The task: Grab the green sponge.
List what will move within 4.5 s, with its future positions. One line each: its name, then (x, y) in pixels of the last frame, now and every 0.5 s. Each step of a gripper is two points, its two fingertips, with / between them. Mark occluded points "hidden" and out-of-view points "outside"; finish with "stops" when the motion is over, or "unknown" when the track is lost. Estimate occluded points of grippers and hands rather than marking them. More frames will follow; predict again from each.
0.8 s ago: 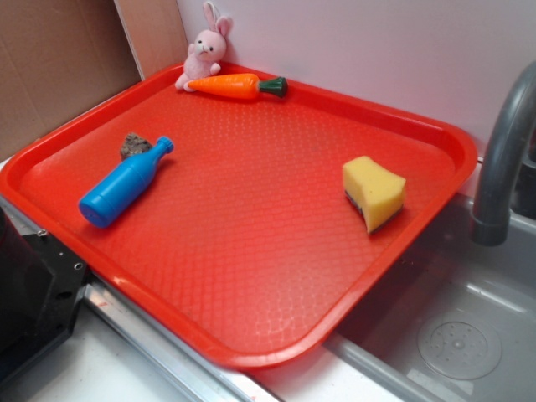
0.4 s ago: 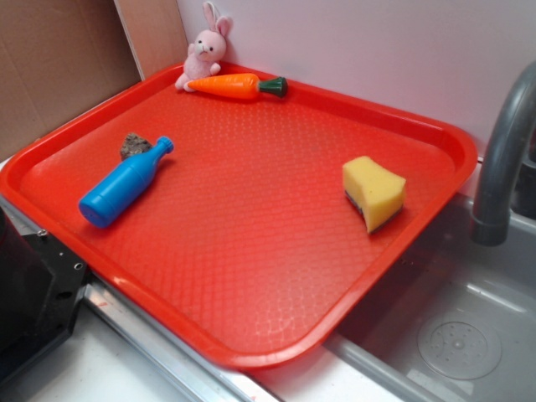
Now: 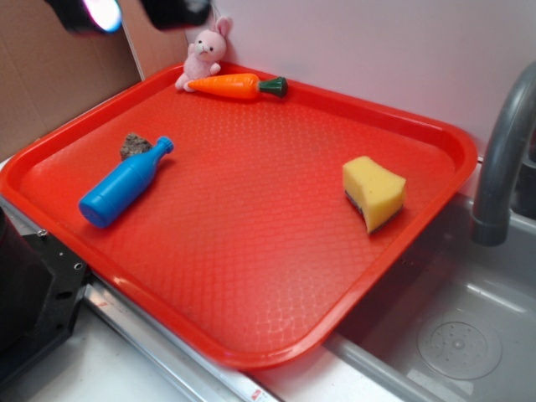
yellow sponge with green pad: (374, 193) (374, 193) (374, 193) (374, 193) (371, 193) (369, 194) (346, 193) (247, 59) hidden (119, 7)
robot's right gripper: (110, 26)/(178, 17) (138, 48)/(215, 31) (235, 79)/(320, 61) (318, 151)/(401, 128) (343, 167)/(415, 142) (341, 196)/(408, 180) (328, 190)/(368, 182) (257, 56)/(291, 49) outside outside

